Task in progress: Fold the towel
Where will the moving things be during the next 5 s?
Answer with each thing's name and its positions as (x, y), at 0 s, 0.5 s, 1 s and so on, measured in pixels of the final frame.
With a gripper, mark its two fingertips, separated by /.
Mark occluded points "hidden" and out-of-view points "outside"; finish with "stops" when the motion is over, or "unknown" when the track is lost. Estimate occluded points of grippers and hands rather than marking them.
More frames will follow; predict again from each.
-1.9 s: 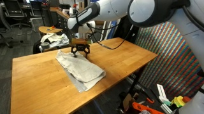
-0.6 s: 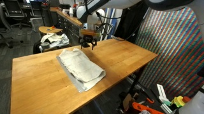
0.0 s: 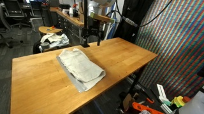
gripper: (98, 46)/(87, 45) (97, 59)/(84, 65) (85, 65)/(69, 72) (82, 65)/(68, 72) (85, 68)/(74, 74) (84, 73)/(74, 79) (79, 78)/(76, 79) (81, 78)/(81, 79) (84, 81)/(84, 81) (86, 79)/(79, 82) (94, 68)/(82, 74)

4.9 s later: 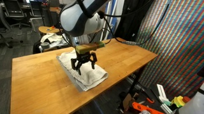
gripper: (93, 69)/(81, 75) (97, 68)/(86, 72) (96, 72)/(88, 74) (93, 73)/(92, 73) (96, 72)/(94, 73) (97, 72)/(95, 72) (101, 75)/(99, 75) (100, 74)/(98, 74) (98, 72)/(97, 72) (102, 70)/(99, 71) (107, 64)/(99, 65)

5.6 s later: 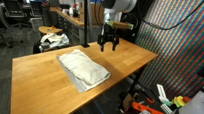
gripper: (114, 51)/(103, 52) (121, 44)/(110, 46) (117, 41)/(106, 46) (102, 40)/(89, 47) (80, 43)/(65, 45) (74, 44)/(61, 43) (77, 47)/(66, 45) (80, 50)/(70, 49) (80, 53)/(71, 52) (82, 54)/(73, 52) (84, 53)/(75, 51)

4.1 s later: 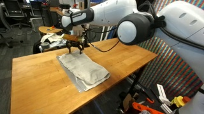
gripper: (80, 54)/(71, 53) (82, 54)/(74, 52) (84, 53)/(76, 50) (83, 50)/(75, 47) (84, 43)/(74, 41) (90, 44)/(79, 45) (92, 48)/(81, 52) (88, 56)/(77, 62) (93, 73)/(81, 81) (93, 81)/(80, 91) (84, 75)/(69, 83)

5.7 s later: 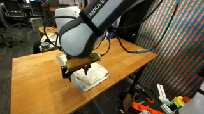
gripper: (85, 74)/(71, 80) (89, 74)/(75, 80) (90, 77)/(82, 81) (89, 79)/(87, 80) (97, 74)/(92, 77) (93, 73)/(90, 76) (90, 76)/(88, 78) (91, 76)/(84, 80) (93, 78)/(87, 83) (91, 80)/(89, 81) (89, 77)/(87, 78)

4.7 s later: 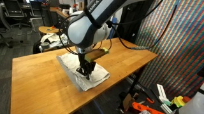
gripper: (90, 78)/(88, 79) (88, 77)/(87, 78) (86, 81)/(84, 82) (85, 80)/(80, 84) (91, 73)/(80, 79) (102, 72)/(91, 79) (103, 74)/(92, 80) (103, 76)/(92, 80) (104, 77)/(94, 81) (106, 77)/(95, 80) (106, 76)/(96, 79)

